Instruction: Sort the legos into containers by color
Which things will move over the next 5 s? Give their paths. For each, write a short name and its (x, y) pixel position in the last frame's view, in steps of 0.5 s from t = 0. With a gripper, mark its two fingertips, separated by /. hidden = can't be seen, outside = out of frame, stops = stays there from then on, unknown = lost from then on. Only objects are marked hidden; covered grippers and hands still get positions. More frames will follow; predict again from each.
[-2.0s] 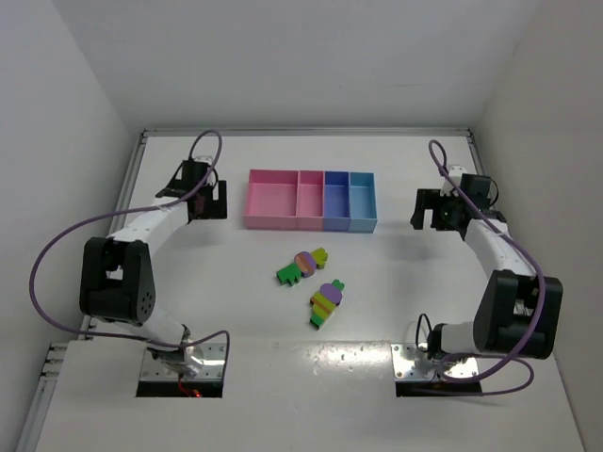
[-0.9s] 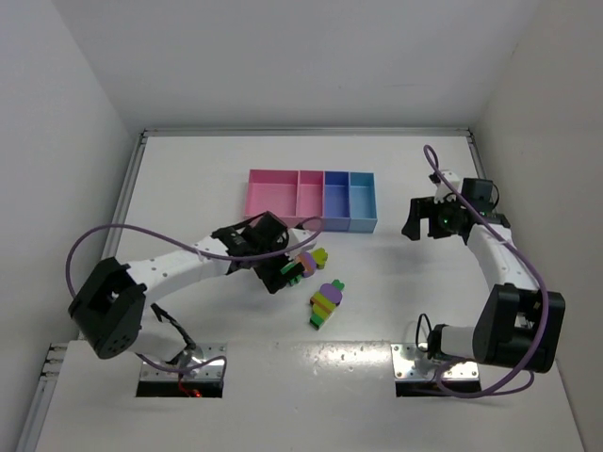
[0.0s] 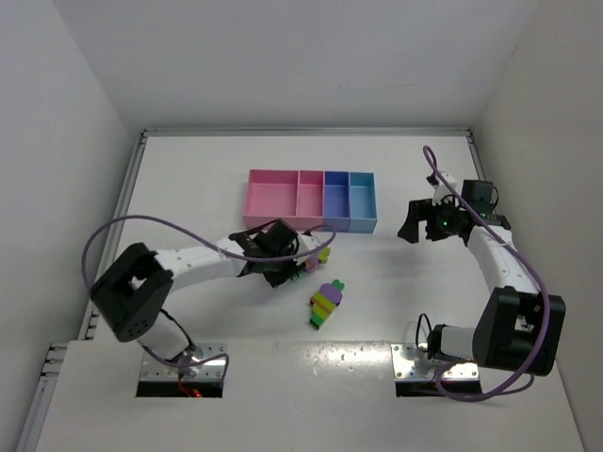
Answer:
small green lego brick: hidden hidden hidden hidden hidden hidden (286, 261) (287, 258) (298, 248) (302, 241) (305, 239)
green lego brick: (296, 273) (298, 269) (301, 268) hidden (316, 270) (327, 272) (325, 277) (318, 261) stops
flat green lego brick: (301, 270) (303, 266) (305, 266) hidden (321, 266) (332, 268) (332, 275) (324, 262) stops
purple and orange lego piece: (307, 264) (309, 259) (314, 258) (319, 257) (328, 258) (339, 261) (340, 269) (333, 264) stops
rounded purple lego brick: (313, 261) (316, 255) (320, 255) (327, 254) (335, 255) (347, 258) (348, 268) (340, 266) stops
lime lego piece: (323, 254) (327, 247) (332, 247) (339, 248) (347, 252) (358, 254) (359, 266) (351, 271) stops
robot's left gripper: (279, 271)/(285, 281) (282, 260)/(287, 271) (284, 263)/(289, 275) (287, 259)/(293, 271) (276, 269)/(280, 281) (270, 281)/(273, 291) (280, 255)/(285, 266) (286, 255)/(291, 268) (292, 244)/(298, 255) (295, 238)/(302, 249) (299, 236)/(306, 247)
robot's right gripper: (399, 233)/(424, 228) (353, 227)/(367, 228) (333, 231)/(340, 231) (331, 239)/(333, 240) (345, 245)/(348, 245) (356, 247)/(359, 246) (355, 259)/(364, 254) (329, 236)/(330, 232) (306, 241)/(311, 240) (301, 234)/(308, 233) (298, 234)/(304, 233)

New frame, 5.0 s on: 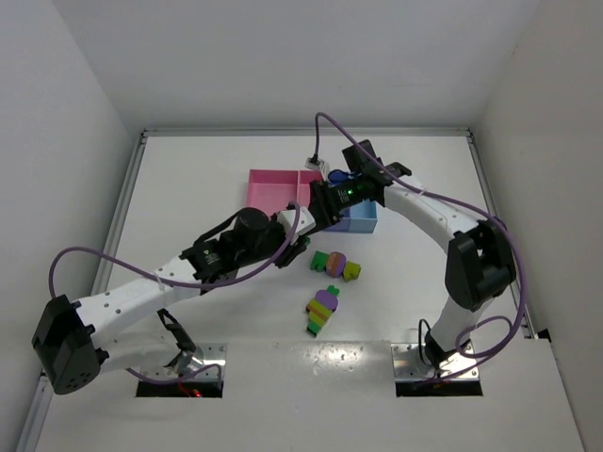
small green lego brick: (305, 239) hidden hidden (313, 230) (312, 224) (298, 200) (272, 180) (284, 204) (283, 204) (283, 203) hidden
robot's left gripper: (299, 236)/(306, 247) (299, 234)/(307, 245) (298, 231)/(310, 248) (287, 230)/(304, 252) (274, 241)/(288, 258) (244, 226)/(262, 230) (216, 212)/(241, 213) (217, 211)/(243, 217) (281, 246)/(286, 268) (314, 247)/(307, 272) (327, 245)/(317, 268)
robot's right gripper: (298, 234)/(304, 233) (301, 236)/(304, 235) (302, 239)/(304, 239) (306, 236)/(307, 236) (315, 226)/(314, 227) (302, 202)/(303, 203) (273, 179)/(280, 176) (274, 195)/(293, 187) (348, 187)/(368, 174) (390, 226)/(413, 218) (402, 231)/(427, 226)

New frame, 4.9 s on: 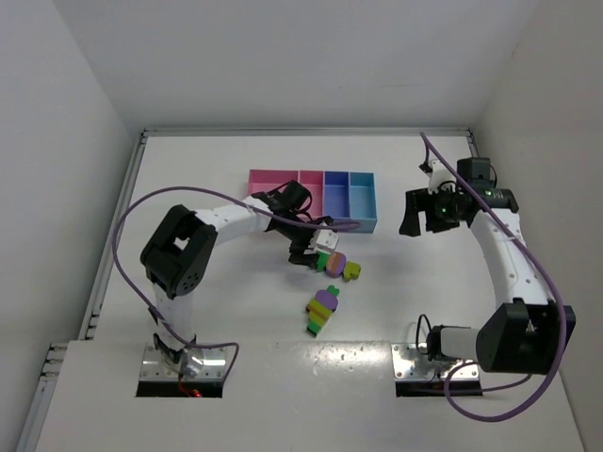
green lego brick: (318, 261) (318, 261) (316, 264) (321, 257) (326, 252) (332, 249) hidden hidden (282, 183) (285, 187) (286, 189)
flat green lego brick: (324, 262) (324, 262) (321, 265) (327, 256) (332, 251) (336, 248) (340, 249) (345, 255) (347, 245) (340, 221) (327, 194)
purple and orange lego piece: (333, 264) (333, 264) (329, 267) (335, 257) (340, 250) (345, 246) (350, 251) (354, 261) (356, 251) (349, 228) (334, 201)
rounded purple lego brick: (340, 266) (340, 266) (337, 269) (344, 258) (350, 250) (354, 246) (357, 255) (361, 266) (362, 257) (354, 234) (337, 209)
lime lego piece: (351, 271) (351, 271) (348, 274) (356, 261) (363, 253) (368, 247) (369, 261) (370, 277) (371, 268) (360, 246) (343, 222)
robot's left gripper: (326, 245)/(317, 268) (324, 251)/(313, 273) (321, 256)/(315, 270) (319, 244)/(316, 262) (327, 240)/(326, 258) (331, 243)/(330, 261) (335, 224)/(336, 243) (309, 227)/(313, 245) (279, 178)/(293, 190) (279, 188)/(294, 190) (303, 207)/(307, 210)
robot's right gripper: (401, 231)/(425, 226) (404, 233)/(427, 230) (397, 230)/(418, 229) (369, 230)/(378, 233) (348, 230)/(353, 235) (338, 236)/(344, 239) (336, 247)/(338, 248) (341, 253)/(342, 254) (345, 240)/(347, 241) (340, 214)/(341, 217) (324, 186)/(325, 190)

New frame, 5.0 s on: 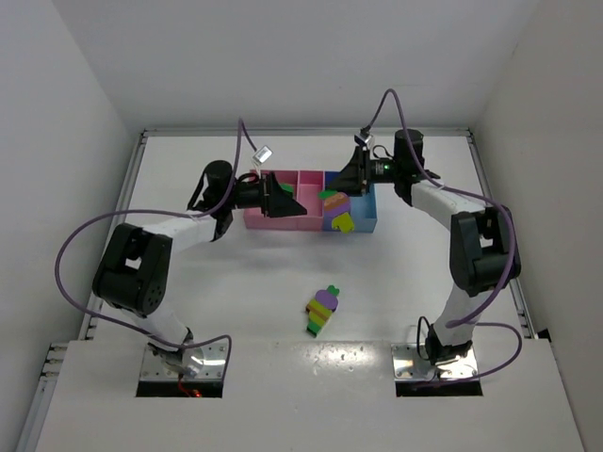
flat green lego brick: (327, 194) (315, 193) (313, 189) (318, 172) (300, 186) hidden (262, 204) hidden (262, 204) hidden (262, 204)
purple and orange lego piece: (334, 202) (324, 199) (325, 201) (317, 214) (290, 214) (266, 205) (267, 206) (272, 203) (275, 203) (277, 201) (274, 226)
rounded purple lego brick: (337, 209) (328, 208) (328, 209) (319, 223) (293, 224) (270, 214) (271, 215) (275, 212) (279, 213) (282, 223) (307, 235)
lime lego piece: (343, 222) (332, 221) (331, 223) (320, 237) (294, 237) (273, 226) (274, 228) (278, 225) (281, 226) (285, 237) (313, 249)
robot's left gripper: (302, 208)/(307, 210) (310, 202)/(315, 208) (317, 206)/(319, 207) (312, 220)/(314, 224) (284, 221)/(288, 227) (256, 210)/(261, 214) (258, 212)/(262, 213) (265, 209)/(267, 211) (268, 210)/(270, 212) (269, 207)/(271, 208) (264, 224)/(268, 228)
robot's right gripper: (325, 187)/(326, 191) (311, 185)/(312, 189) (311, 181)/(311, 184) (328, 169)/(329, 172) (290, 174)/(294, 176) (279, 188)/(293, 191) (303, 203)/(304, 203) (296, 229)/(295, 223) (283, 227)/(282, 219) (282, 232)/(281, 230) (310, 252)/(310, 248)

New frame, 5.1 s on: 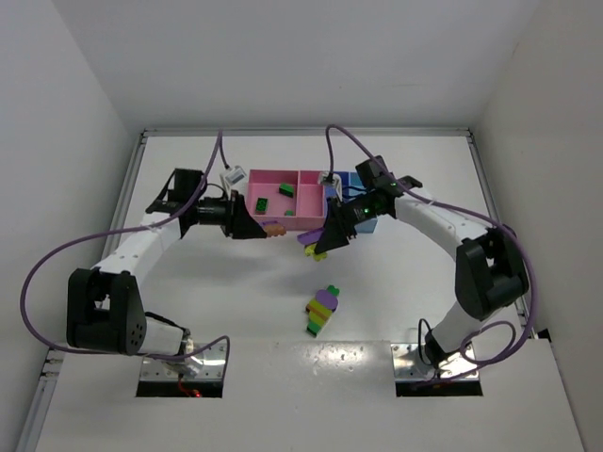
purple and orange lego piece: (273, 229) (274, 241) (275, 253) (274, 271) (270, 290) stops
rounded purple lego brick: (310, 236) (316, 244) (321, 252) (325, 259) (326, 261) (324, 251) (319, 250) (318, 243) (318, 234) (320, 222) (329, 188)
lime lego piece: (316, 250) (322, 258) (328, 265) (333, 271) (334, 273) (329, 265) (326, 263) (324, 256) (323, 248) (327, 246) (354, 254)
robot's left gripper: (264, 231)/(267, 234) (268, 242)/(271, 247) (269, 255)/(273, 261) (264, 263)/(272, 271) (294, 237)/(300, 255) (319, 239)/(318, 257) (324, 240)/(323, 251) (325, 244)/(325, 251) (323, 230)/(323, 235) (320, 216)/(321, 220) (334, 183)/(340, 187)
robot's right gripper: (314, 251)/(314, 247) (325, 264)/(326, 259) (330, 269)/(331, 263) (332, 273)/(332, 266) (334, 275)/(333, 269) (329, 264)/(328, 258) (324, 263)/(323, 257) (324, 261)/(324, 254) (322, 249)/(322, 243) (327, 247)/(327, 242) (353, 255)/(355, 251)

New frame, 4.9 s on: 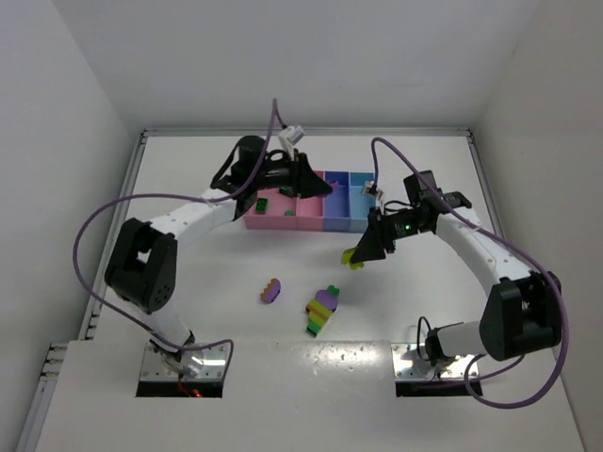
rounded purple lego brick: (328, 187) (337, 193) (336, 204) (335, 213) stops
lime lego piece: (353, 258) (363, 224) (361, 211) (358, 199) (352, 192) (349, 193) (346, 193) (346, 192) (353, 199) stops
robot's left gripper: (327, 185)/(332, 189) (332, 192)/(341, 194) (328, 191)/(348, 196) (324, 194)/(332, 194) (334, 197)/(338, 200) (340, 195)/(344, 198) (342, 197)/(345, 198) (344, 196)/(346, 196) (348, 202)/(350, 203) (345, 199)/(346, 200) (344, 200)/(345, 200)
robot's right gripper: (351, 259)/(352, 254) (362, 223)/(366, 222) (361, 213)/(364, 214) (358, 197)/(360, 200) (352, 189)/(354, 193) (348, 190)/(349, 194) stops

